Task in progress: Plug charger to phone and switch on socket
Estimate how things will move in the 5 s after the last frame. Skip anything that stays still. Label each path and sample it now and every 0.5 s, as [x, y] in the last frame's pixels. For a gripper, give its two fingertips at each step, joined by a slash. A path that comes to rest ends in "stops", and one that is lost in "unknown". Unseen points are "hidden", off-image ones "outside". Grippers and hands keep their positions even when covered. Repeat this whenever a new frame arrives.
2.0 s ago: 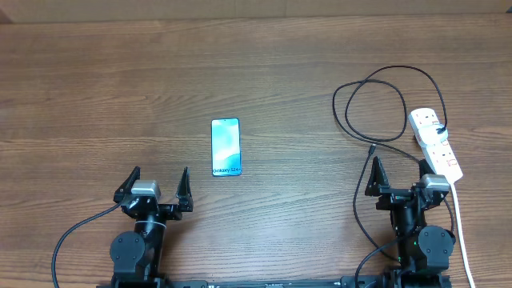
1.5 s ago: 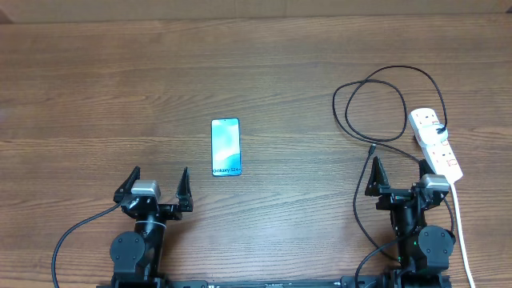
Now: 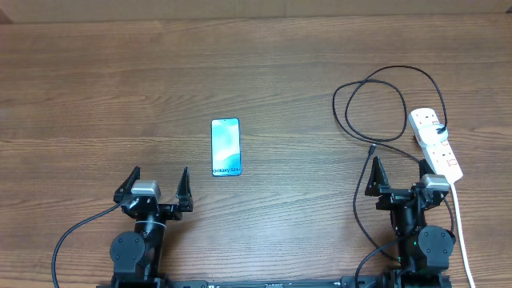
robot's left gripper: [141, 168]/[184, 169] [141, 168]/[184, 169] [141, 168]/[183, 169] [145, 178]/[187, 180] [151, 172]/[190, 173] [164, 148]/[201, 148] [194, 125]/[231, 126] [199, 123]/[238, 124] [196, 137]/[235, 134] [201, 146]/[239, 139] [210, 131]/[250, 126]

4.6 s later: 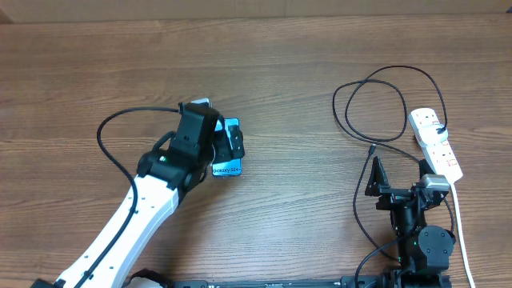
robot's left gripper: [201, 143]/[239, 136] [213, 129]/[252, 124] [211, 134]/[249, 126] [209, 138]/[248, 131] [216, 135]/[254, 128] [218, 146]/[254, 142] [208, 151]/[244, 145] [209, 154]/[245, 151] stops

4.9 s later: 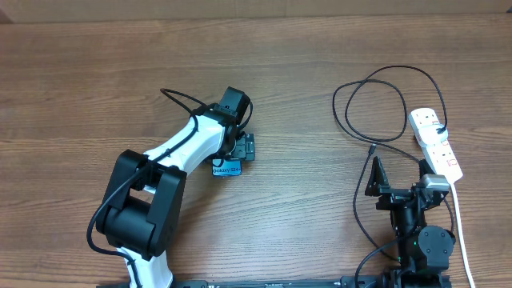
blue-screen smartphone: [226, 147] [228, 146] [229, 146] [228, 146] [228, 146] [228, 146] [229, 146] [229, 147] [228, 147] [227, 142] [229, 134]
robot's left gripper: [212, 155]/[247, 154] [214, 154]/[244, 152] [217, 154]/[240, 152] [213, 154]/[241, 152] [211, 148]/[244, 146] [214, 150]/[242, 147] [217, 150]/[239, 148] [217, 149]/[238, 147] [216, 149]/[238, 148] [215, 144]/[237, 143] [216, 136]/[239, 135]

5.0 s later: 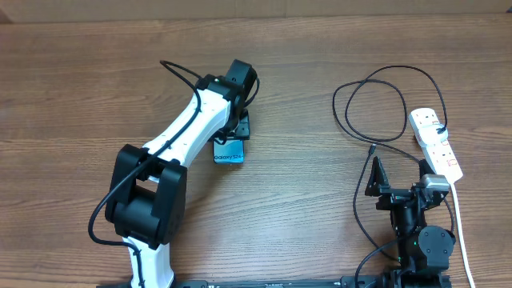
blue-screen smartphone: [229, 134] [242, 132] [256, 143] [260, 146] [257, 147] [249, 145] [250, 145] [250, 144] [251, 143] [252, 139] [253, 133]
robot's left gripper: [216, 136]/[239, 135] [230, 135]/[254, 132] [246, 146]/[268, 141] [252, 149]/[274, 142] [243, 152]/[264, 141] [241, 151]/[261, 138] [242, 151]/[261, 139] [242, 150]/[261, 138] [242, 147]/[262, 136] [243, 144]/[262, 133] [244, 137]/[263, 126]
robot's right gripper: [378, 159]/[421, 161] [378, 159]/[421, 161] [378, 159]/[421, 161] [378, 159]/[421, 161] [378, 159]/[421, 161] [378, 159]/[421, 161] [377, 159]/[420, 161] [342, 178]/[354, 172] [339, 175]/[357, 185] [309, 151]/[329, 166] [266, 158]/[296, 170]

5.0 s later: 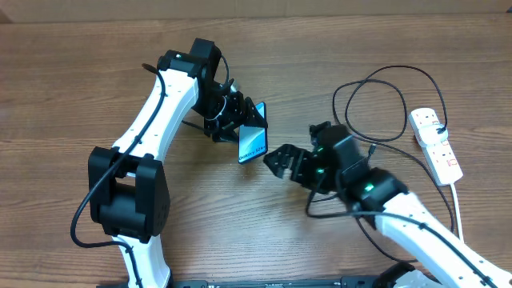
blue-screen smartphone: [253, 133] [255, 122] [257, 120] [258, 117] [258, 116] [257, 115] [256, 114] [252, 114] [256, 117] [253, 122] [248, 128]
robot's left gripper: [244, 137]/[263, 126] [246, 127]/[265, 116] [248, 126]/[266, 114] [250, 123]/[267, 109] [251, 123]/[268, 108] [250, 122]/[267, 107] [249, 121]/[266, 106] [244, 121]/[271, 97] [179, 82]/[211, 65] [121, 119]/[170, 108] [89, 148]/[140, 123]
robot's right gripper: [266, 158]/[296, 170] [258, 139]/[284, 151] [253, 127]/[274, 138] [257, 117]/[273, 126] [256, 120]/[267, 126] [257, 122]/[261, 124] [260, 123]/[261, 124] [256, 124]/[257, 124] [265, 123]/[265, 123] [261, 135]/[261, 135] [258, 137]/[258, 137]

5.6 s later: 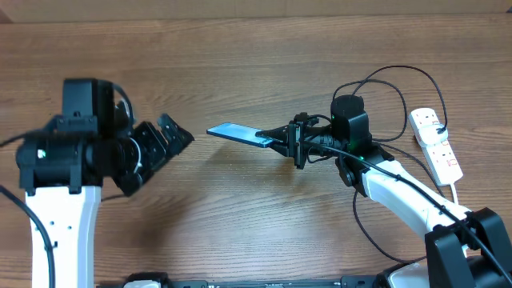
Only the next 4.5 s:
blue-screen smartphone: [242, 135] [243, 130] [246, 126] [246, 126] [235, 137] [229, 141] [227, 141] [228, 136] [226, 133] [222, 133]
robot's left gripper: [156, 171]/[190, 140] [134, 224]/[169, 193] [165, 193]/[182, 163] [202, 168]/[204, 136] [230, 150]/[232, 126] [234, 144]/[236, 124] [232, 141]/[233, 123] [224, 138]/[224, 122] [225, 135]/[224, 126] [224, 129]/[224, 129]
robot's right gripper: [258, 137]/[258, 137] [259, 133]/[259, 133] [262, 129]/[262, 129] [261, 129]/[261, 129] [246, 141]/[246, 141] [242, 144]/[242, 144] [240, 145]/[240, 145] [240, 140]/[240, 140] [239, 137]/[239, 137] [235, 138]/[235, 138]

